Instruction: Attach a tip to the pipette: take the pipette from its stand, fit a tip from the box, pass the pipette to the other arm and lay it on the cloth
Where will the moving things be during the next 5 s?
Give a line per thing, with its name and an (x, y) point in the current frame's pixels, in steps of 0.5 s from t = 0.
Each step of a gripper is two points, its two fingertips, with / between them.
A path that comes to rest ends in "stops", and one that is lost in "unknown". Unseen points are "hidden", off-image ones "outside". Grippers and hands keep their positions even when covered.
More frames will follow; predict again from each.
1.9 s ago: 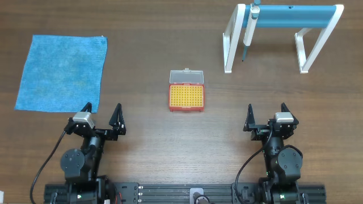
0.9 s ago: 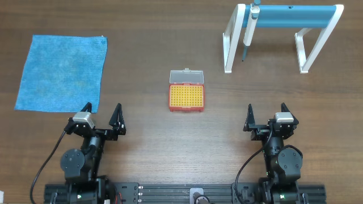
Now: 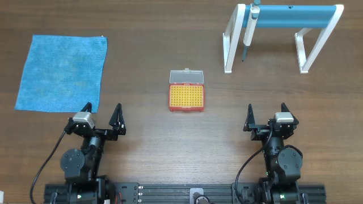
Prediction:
white and blue pipette: (251, 27) (251, 27) (251, 27) (251, 27) (251, 27) (251, 27) (250, 26) (247, 25) (244, 24) (236, 28) (202, 57)
robot's right gripper: (251, 105)/(281, 104) (252, 77)/(283, 76) (243, 45)/(272, 44) (242, 38)/(271, 37) (248, 34)/(276, 36) (244, 30)/(272, 30) (246, 30)/(266, 29) (254, 30)/(257, 30) (256, 26)/(259, 26) (224, 30)/(227, 29) (184, 68)/(186, 66)

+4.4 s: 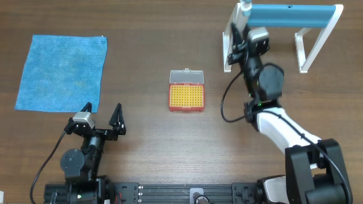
white and blue pipette: (242, 23) (209, 52) (183, 75) stops
robot's right gripper: (234, 22)/(237, 21) (189, 63)/(191, 61) (177, 78)/(179, 75) (181, 75)/(183, 73) stops

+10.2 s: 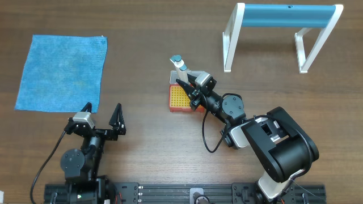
white and blue pipette: (182, 73) (183, 74) (183, 70) (178, 79) (182, 89) (185, 86) (189, 83) (187, 86) (185, 89) (183, 93) (181, 97)
yellow pipette tip: hidden hidden hidden hidden (193, 126) (188, 131) (183, 134) (181, 140) (181, 144) (182, 148) (184, 153)
robot's left gripper: (90, 101)/(118, 102) (90, 101)/(118, 102) (90, 101)/(118, 102) (90, 101)/(118, 102) (90, 101)/(118, 102) (90, 101)/(118, 102) (111, 104)/(118, 101) (119, 102)/(109, 99) (138, 89)/(132, 82) (168, 80)/(164, 86) (186, 75)/(183, 82)
robot's right gripper: (180, 78)/(182, 76) (180, 78)/(182, 76) (180, 72)/(182, 70) (174, 84)/(176, 81) (179, 97)/(180, 94) (180, 94)/(181, 92) (182, 89)/(183, 88) (180, 93)/(181, 93) (179, 95)/(180, 95) (177, 100)/(178, 100) (175, 105)/(176, 104)

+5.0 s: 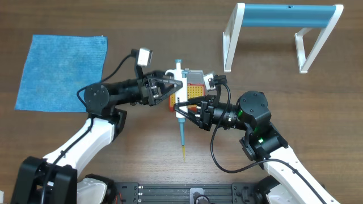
white and blue pipette: (181, 97) (180, 98) (180, 99) (164, 89) (143, 78) (122, 66) (100, 65) (78, 64) (57, 63) (59, 65) (60, 66)
yellow pipette tip: (184, 153) (184, 154) (182, 155) (172, 144) (158, 130) (145, 116) hidden hidden hidden hidden hidden
robot's left gripper: (186, 75)/(183, 82) (187, 75)/(184, 81) (186, 80)/(186, 80) (183, 78)/(183, 78) (144, 58)/(144, 57) (116, 45)/(118, 43) (44, 29)/(48, 27) (46, 38)/(51, 38) (58, 42)/(62, 42) (63, 48)/(67, 48) (62, 47)/(66, 47)
robot's right gripper: (175, 105)/(176, 104) (175, 106)/(176, 105) (175, 106)/(175, 105) (177, 107)/(183, 103) (220, 89)/(222, 86) (242, 81)/(244, 79) (254, 84)/(264, 96) stops

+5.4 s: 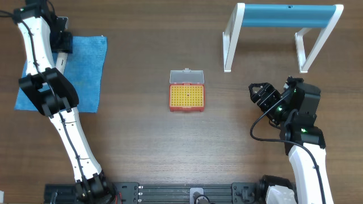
robot's left gripper: (58, 46)/(70, 46) (50, 49)/(72, 48) (21, 24)/(50, 21) (62, 97)/(94, 96) (77, 142)/(105, 139) (78, 143)/(106, 139) (76, 135)/(104, 131) (67, 71)/(99, 76) (80, 95)/(106, 95) (84, 103)/(108, 100) (84, 103)/(108, 100)
robot's right gripper: (252, 85)/(262, 98) (252, 82)/(263, 95) (257, 79)/(271, 88) (253, 104)/(275, 104) (249, 120)/(271, 120) (248, 122)/(270, 123) stops

